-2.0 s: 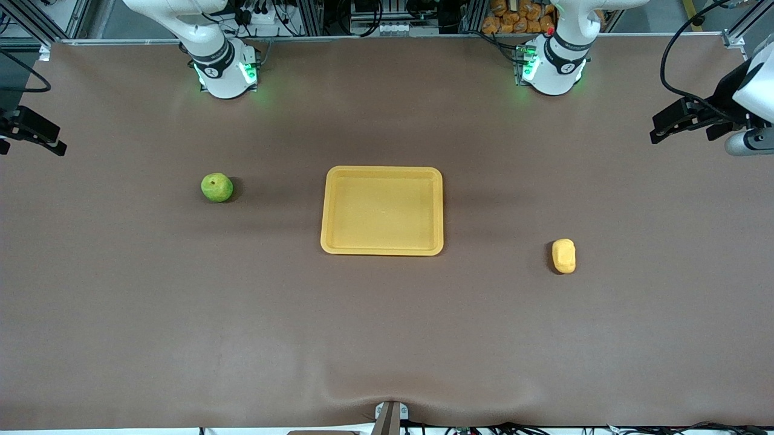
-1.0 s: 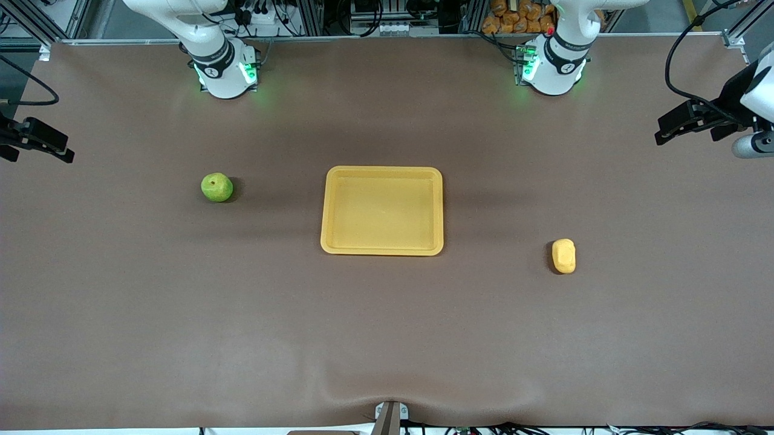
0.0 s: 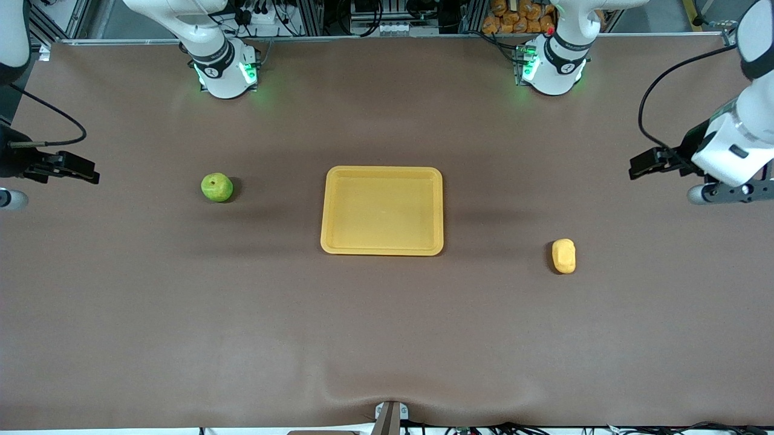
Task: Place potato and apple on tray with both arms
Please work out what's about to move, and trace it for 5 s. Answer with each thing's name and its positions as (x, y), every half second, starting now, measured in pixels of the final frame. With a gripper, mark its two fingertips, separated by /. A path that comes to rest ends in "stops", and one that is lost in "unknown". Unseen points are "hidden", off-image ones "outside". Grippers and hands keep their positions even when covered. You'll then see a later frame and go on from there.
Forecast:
robot's left gripper: (636, 180)/(683, 176) (619, 202)/(663, 198) (607, 219)/(649, 216) (596, 234)/(634, 232) (584, 238)/(620, 236) (575, 245)/(610, 243) (567, 250)/(601, 248) (559, 255)/(592, 254) (557, 259)/(590, 259) (554, 262)/(586, 261) (558, 263)/(577, 263)
robot's right gripper: (50, 179)/(97, 180) (61, 187)/(106, 187) (87, 188)/(128, 188) (105, 192)/(144, 192) (127, 186)/(164, 187) (150, 194)/(183, 196) (172, 191)/(205, 192) (183, 192)/(214, 193) (189, 194)/(219, 195) (194, 195)/(223, 196) (202, 193)/(226, 194)

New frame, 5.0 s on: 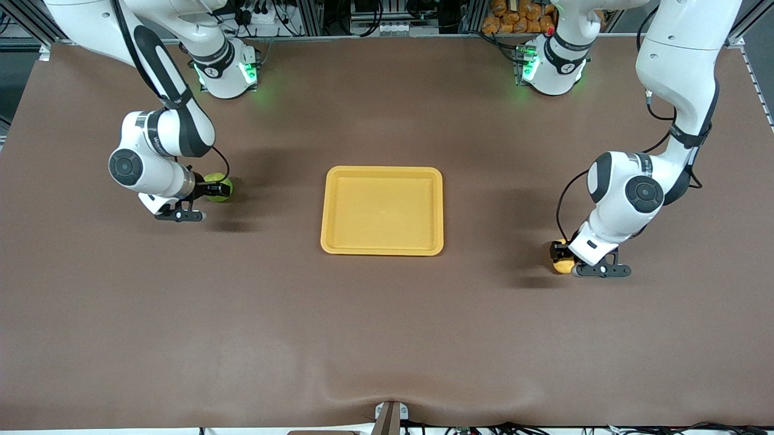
green apple: (216, 187) (218, 185) (207, 181) (196, 178) (192, 181) (197, 181) (214, 181) (233, 180) (251, 179) (279, 179) (305, 181)
yellow potato: (564, 256) (564, 259) (554, 261) (544, 264) (505, 253) (460, 235) hidden hidden hidden hidden hidden
robot's left gripper: (558, 263)/(577, 263) (559, 264)/(575, 265) (542, 271)/(560, 272) (539, 270)/(557, 272) (501, 259)/(519, 260) (455, 240)/(472, 240) (422, 225)/(438, 223) (419, 222)/(435, 221) (417, 221)/(433, 220) (418, 221)/(434, 220) (411, 223)/(443, 222)
robot's right gripper: (202, 193)/(226, 193) (203, 190)/(226, 190) (198, 184)/(222, 184) (185, 184)/(209, 185) (179, 187)/(204, 188) (185, 188)/(209, 190) (194, 186)/(218, 189) (217, 184)/(240, 188) (239, 183)/(263, 189) (269, 184)/(292, 190) (292, 184)/(315, 192)

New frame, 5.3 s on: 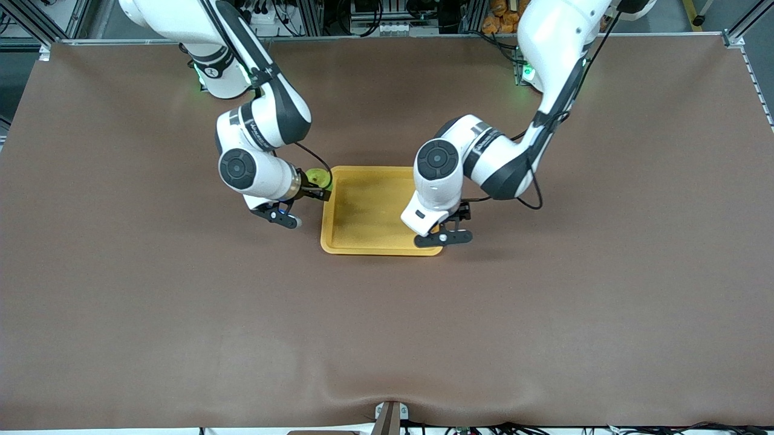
green apple: (317, 182) (332, 188) (346, 193) stops
robot's left gripper: (423, 226)/(457, 223) (468, 234)/(508, 231) (532, 221)/(578, 220) (572, 212)/(621, 211) (615, 192)/(668, 190) (643, 170)/(699, 168) (650, 163)/(706, 161) (653, 136)/(708, 134) (650, 122)/(704, 120) stops
robot's right gripper: (303, 185)/(325, 194) (320, 190)/(342, 200) (332, 194)/(353, 204) (334, 194)/(357, 207) (330, 191)/(357, 206) (309, 189)/(339, 205) (269, 180)/(299, 201) (238, 178)/(267, 202) (207, 172)/(237, 198) (154, 177)/(188, 200) (95, 187)/(132, 204)

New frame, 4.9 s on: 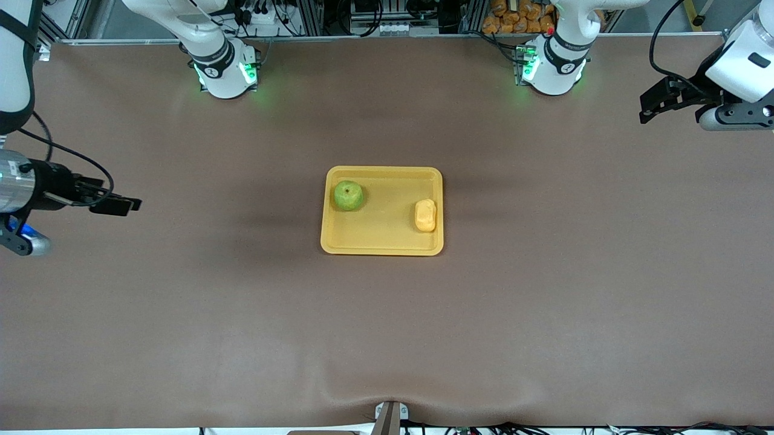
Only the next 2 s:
robot's right gripper: (105, 186)/(139, 204) (59, 196)/(103, 204) (14, 191)/(61, 195) (16, 167)/(63, 169) (37, 161)/(86, 159)

